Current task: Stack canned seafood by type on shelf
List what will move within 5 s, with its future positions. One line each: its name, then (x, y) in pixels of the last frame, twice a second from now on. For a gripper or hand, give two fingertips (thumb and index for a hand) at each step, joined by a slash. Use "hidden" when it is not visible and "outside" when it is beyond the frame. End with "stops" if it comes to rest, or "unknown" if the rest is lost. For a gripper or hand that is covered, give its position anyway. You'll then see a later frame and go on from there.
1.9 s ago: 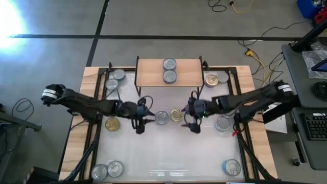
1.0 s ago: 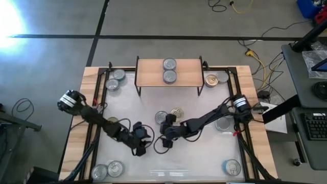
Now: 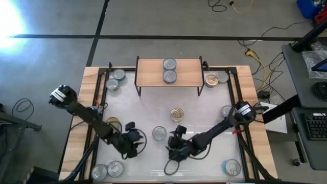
silver can with pink label: (159, 133) (159, 133) (160, 133) (159, 133) (160, 133) (161, 132) (162, 132) (167, 122) (185, 89) (185, 82) (186, 75)
robot's left gripper: (144, 137)/(144, 142) (151, 129)/(152, 133) (161, 132)/(162, 136) (147, 126)/(148, 130) (153, 130)/(153, 134) (157, 128)/(157, 132) (156, 126)/(156, 130) (146, 128)/(147, 132) (149, 130)/(149, 134) (149, 128)/(150, 132) (151, 124)/(152, 128)
robot's right gripper: (166, 145)/(170, 132) (161, 141)/(164, 128) (160, 141)/(162, 128) (162, 141)/(163, 128) (161, 141)/(162, 128) (162, 141)/(163, 128) (162, 139)/(163, 127) (166, 131)/(167, 118) (187, 91)/(190, 79) (186, 85)/(189, 73) (187, 82)/(190, 70)

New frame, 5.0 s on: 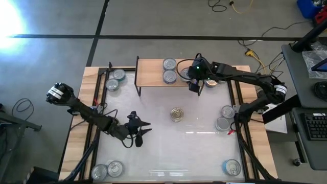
silver can with pink label: (227, 111) (227, 111) (227, 111) (227, 111) (227, 111) (227, 111) (227, 111) (227, 111) (227, 111) (227, 111) (217, 113)
robot's left gripper: (151, 124)/(152, 128) (153, 112)/(156, 117) (157, 103)/(160, 109) (175, 81)/(178, 87) (184, 73)/(186, 78) (181, 73)/(183, 78) (182, 70)/(184, 75) (168, 87)/(169, 93) (153, 123)/(151, 129) (156, 126)/(154, 132) (158, 128)/(157, 134)
robot's right gripper: (187, 82)/(190, 70) (187, 84)/(190, 71) (186, 84)/(189, 72) (185, 84)/(188, 72) (185, 84)/(188, 72) (185, 84)/(188, 72) (187, 82)/(191, 70) (192, 93)/(195, 80) (206, 115)/(216, 108) (213, 116)/(225, 111) (203, 121)/(213, 115)

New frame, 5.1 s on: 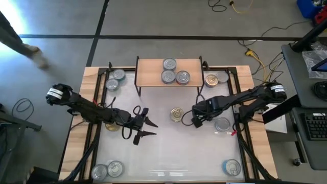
silver can with pink label: (209, 115) (202, 117) (193, 121) (186, 128) (183, 130) (182, 131) (181, 132) (180, 133) (182, 123) (185, 113) (185, 82)
robot's left gripper: (158, 128)/(157, 134) (158, 128)/(157, 134) (159, 128)/(157, 134) (161, 131)/(160, 137) (166, 134)/(166, 139) (164, 128)/(165, 133) (172, 127)/(173, 132) (174, 124)/(175, 129) (174, 124)/(175, 129) (162, 119)/(164, 125) (156, 117)/(158, 122)
robot's right gripper: (197, 124)/(208, 118) (197, 117)/(207, 110) (188, 126)/(197, 120) (188, 138)/(190, 126) (195, 135)/(196, 122) (188, 137)/(187, 124) (181, 141)/(181, 128) (180, 140)/(180, 127) (180, 139)/(180, 127) (183, 133)/(183, 120) (184, 80)/(189, 68)

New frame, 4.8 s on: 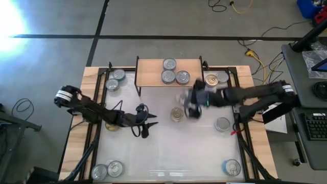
silver can with pink label: (184, 98) (186, 59) (186, 61) (185, 61) (184, 61) (184, 61) (184, 62) (183, 63) stops
hand on the right: outside (225, 183)/(227, 178) (222, 178)/(223, 167) (219, 175)/(220, 162) (218, 174)/(218, 162) (218, 174)/(218, 162) (217, 175)/(217, 162) (218, 175)/(218, 163) (223, 179)/(224, 166) (221, 182)/(223, 172) (215, 183)/(217, 173)
robot's left gripper: (157, 117)/(158, 122) (157, 114)/(158, 119) (158, 109)/(159, 114) (157, 99)/(159, 104) (169, 72)/(171, 78) (181, 56)/(182, 60) (185, 58)/(185, 61) (184, 62)/(184, 65) (184, 60)/(185, 63) (172, 61)/(172, 64) (163, 62)/(164, 65)
robot's right gripper: (183, 103)/(185, 90) (184, 66)/(188, 54) (185, 67)/(188, 56) (185, 68)/(187, 57) (184, 68)/(186, 57) (184, 69)/(186, 57) (183, 69)/(185, 58) (184, 71)/(186, 59) (187, 66)/(189, 53) (187, 72)/(188, 61) (184, 77)/(185, 65)

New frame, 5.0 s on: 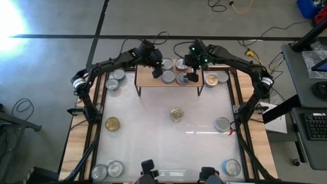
hand on the right: (215, 183)/(217, 173) (210, 182)/(212, 171) (215, 178)/(216, 166) (219, 174)/(221, 161) (224, 170)/(225, 156) (222, 169)/(223, 155) (222, 169)/(223, 156) outside outside outside outside
robot's left gripper: (163, 62)/(164, 65) (166, 63)/(167, 66) (166, 62)/(167, 65) (152, 69)/(154, 72) (154, 76)/(155, 79) (157, 75)/(158, 78) (155, 73)/(156, 77) (124, 81)/(125, 83) (125, 114)/(126, 116) (115, 121)/(116, 123) (114, 124)/(115, 126)
robot's right gripper: (184, 77)/(185, 65) (181, 78)/(181, 67) (179, 77)/(179, 66) (187, 66)/(189, 54) (190, 65)/(192, 53) (188, 64)/(190, 53) (190, 62)/(192, 50) (186, 76)/(187, 62) (184, 109)/(182, 94) (179, 123)/(177, 109) (180, 138)/(178, 122)

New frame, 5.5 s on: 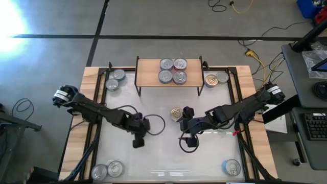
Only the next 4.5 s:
gold can: (135, 127) (142, 128) (148, 129) (155, 132) (162, 134) (170, 136) stops
robot's left gripper: (145, 132)/(146, 135) (132, 115)/(133, 117) (140, 126)/(141, 128) (142, 130)/(142, 133) (150, 137)/(150, 139) (169, 149)/(168, 152) (158, 136)/(157, 139) (157, 135)/(157, 138) (165, 136)/(165, 138) (166, 136)/(166, 139)
robot's right gripper: (179, 138)/(177, 123) (178, 139)/(177, 123) (178, 139)/(177, 124) (178, 139)/(177, 124) (179, 146)/(179, 132) (180, 152)/(183, 138) (180, 149)/(183, 135) (175, 144)/(177, 131) (171, 143)/(173, 130) (171, 143)/(172, 130)

